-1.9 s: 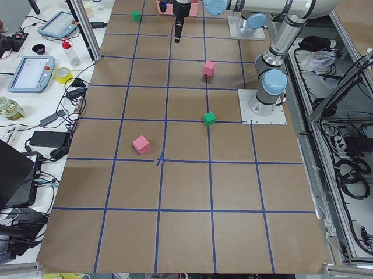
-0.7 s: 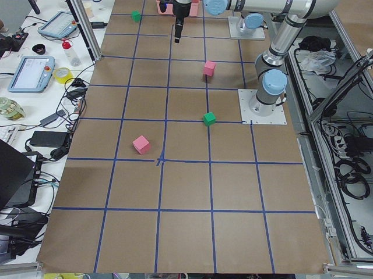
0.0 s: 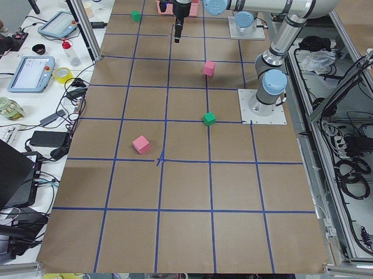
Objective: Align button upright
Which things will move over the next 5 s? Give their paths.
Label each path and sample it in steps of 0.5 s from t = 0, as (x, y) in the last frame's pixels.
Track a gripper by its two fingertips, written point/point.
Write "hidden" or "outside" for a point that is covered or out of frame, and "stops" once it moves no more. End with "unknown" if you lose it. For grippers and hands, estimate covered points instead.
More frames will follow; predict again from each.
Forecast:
robot's right gripper: outside outside outside (177, 3)/outside (176, 4)/outside (176, 4)/outside (176, 6)/(178, 1) (177, 7)/(178, 2) stops

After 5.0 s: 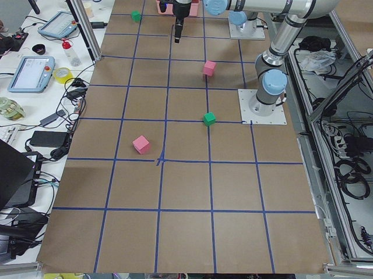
yellow-capped push button: hidden hidden hidden hidden hidden hidden hidden hidden (164, 48) (165, 57) (168, 58)
robot's right gripper: (178, 9)/(179, 4) (178, 9)/(179, 6) (178, 7)/(179, 5) (178, 3)/(178, 1) outside outside (161, 13)/(162, 10) (159, 36)/(160, 33) (160, 53)/(160, 50) (161, 60)/(161, 57) (164, 62)/(165, 59)

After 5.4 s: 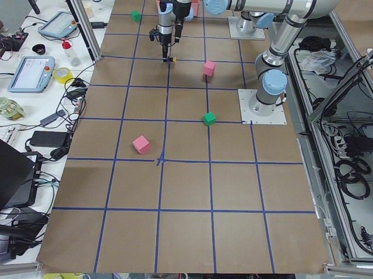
robot's left gripper: (177, 43)/(178, 32) (175, 41)/(177, 30) (175, 40)/(177, 29) (169, 45)/(171, 34) (169, 57)/(171, 46) (175, 64)/(177, 53) (179, 66)/(181, 55) (178, 69)/(179, 58) (176, 68)/(177, 58) (172, 67)/(174, 58) (171, 68)/(173, 60)
robot's right gripper: (165, 63)/(166, 60) (165, 61)/(166, 55) (165, 41)/(166, 35) (168, 3)/outside outside outside stops

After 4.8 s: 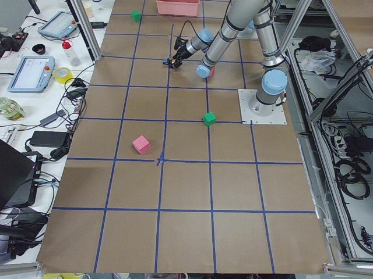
yellow-capped push button: (169, 62) (169, 61) (168, 59) (163, 53) hidden hidden hidden hidden hidden hidden hidden
robot's left gripper: (171, 68)/(173, 59) (171, 66)/(172, 62) (170, 62)/(171, 58) (166, 56)/(166, 52) (171, 48)/(169, 44) (178, 45)/(173, 42) (174, 44)/(169, 42) (172, 48)/(166, 47) (172, 50)/(167, 49) (173, 51)/(168, 51) (174, 53)/(168, 52)

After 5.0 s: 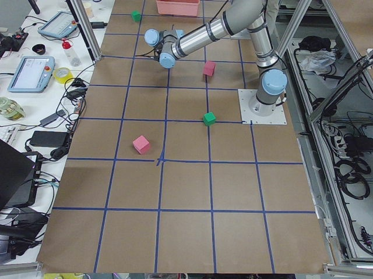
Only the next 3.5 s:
robot's left gripper: (174, 52)/(168, 52) (174, 50)/(162, 48) (172, 41)/(160, 33) (182, 36)/(177, 24) (187, 33)/(189, 22) (182, 33)/(186, 22) (177, 36)/(179, 26) (176, 38)/(179, 27)

